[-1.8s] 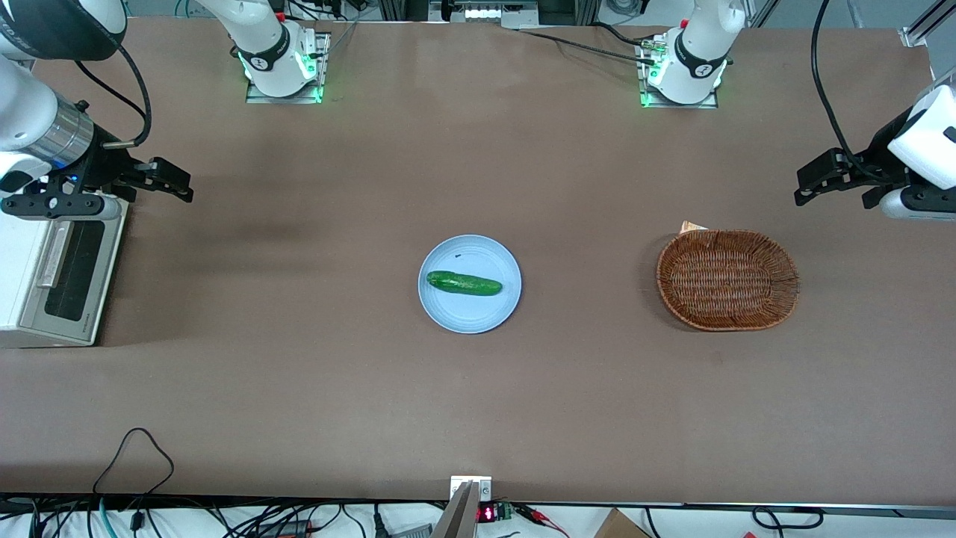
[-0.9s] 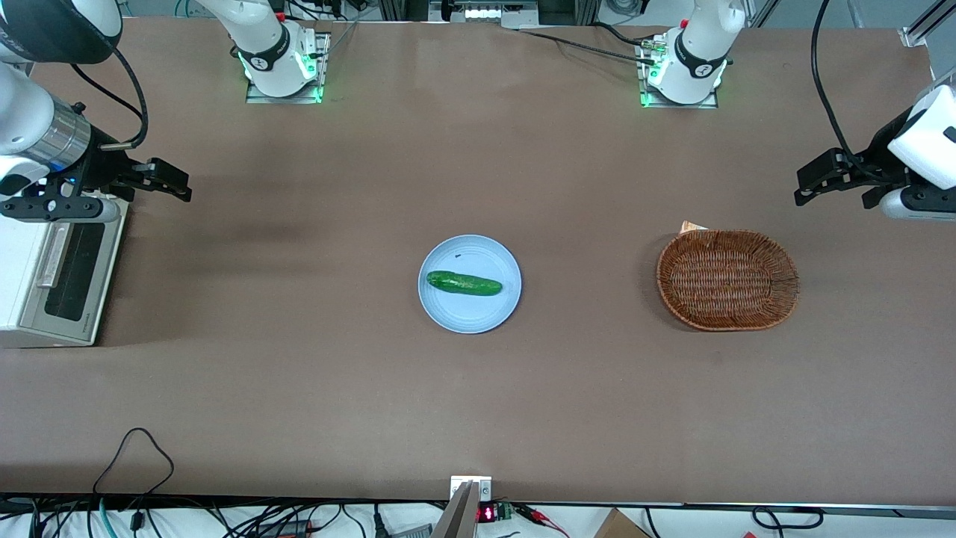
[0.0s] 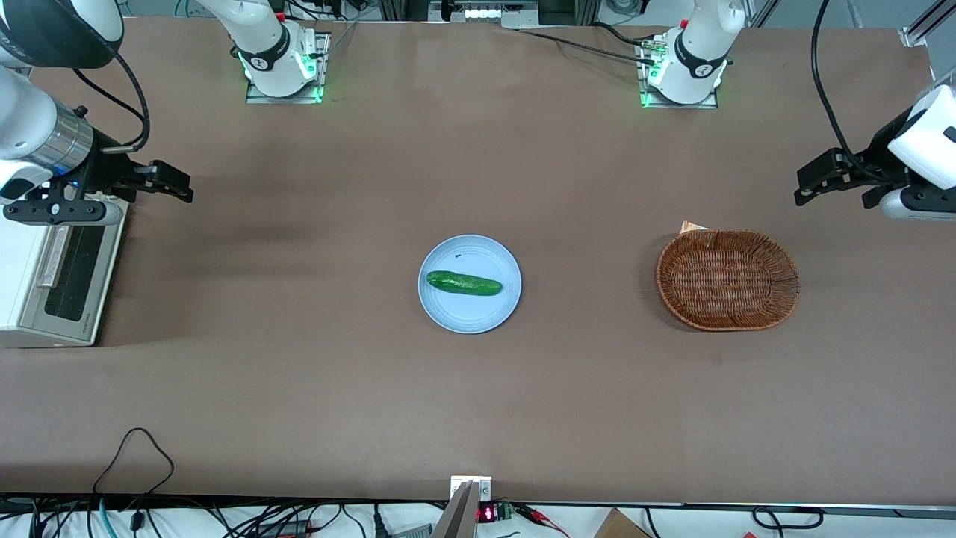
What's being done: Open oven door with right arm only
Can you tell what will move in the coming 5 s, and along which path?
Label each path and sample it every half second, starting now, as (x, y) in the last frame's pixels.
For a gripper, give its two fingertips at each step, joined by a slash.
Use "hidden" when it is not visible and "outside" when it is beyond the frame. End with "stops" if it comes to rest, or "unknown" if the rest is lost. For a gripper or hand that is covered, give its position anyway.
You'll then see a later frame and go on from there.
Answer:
left gripper: (191, 200)/(190, 184) (175, 199)/(173, 180) (164, 196)/(163, 177) (155, 192)/(158, 175) (137, 184)/(141, 171) (86, 233)/(89, 222) (56, 250)/(59, 241) (49, 254)/(46, 250) (49, 256)/(43, 253) (52, 257)/(45, 254) (57, 257)/(50, 254)

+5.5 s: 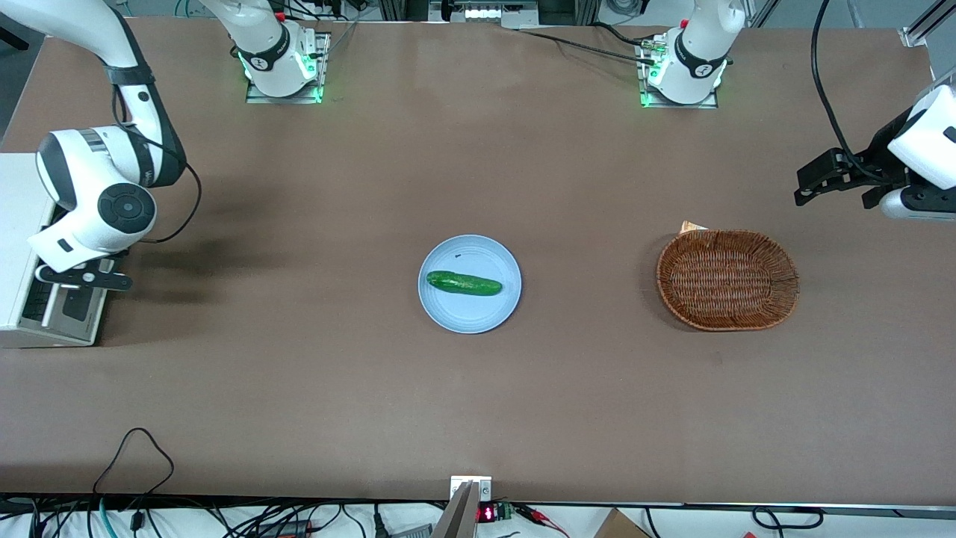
oven door with glass window: (85, 267) (103, 267) (114, 268) (125, 271) (131, 272) stops
left gripper: (73, 259)/(66, 256) (107, 260)/(99, 257) (131, 262)/(123, 259) (155, 267)/(148, 264) (168, 270)/(161, 267) (176, 272)/(168, 269) (184, 273)/(175, 272) (191, 272)/(180, 269) (200, 260)/(195, 252) (205, 247)/(206, 235) (173, 220)/(169, 208)

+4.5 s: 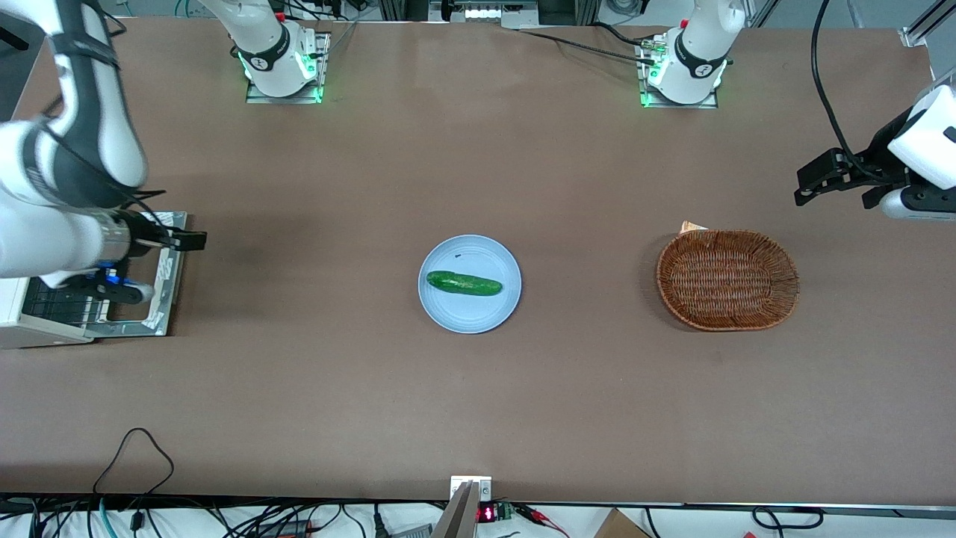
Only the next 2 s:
left gripper: (205, 247)/(206, 235) (172, 219)/(168, 207) (186, 211)/(183, 193) (190, 207)/(188, 190) (194, 203)/(193, 186)

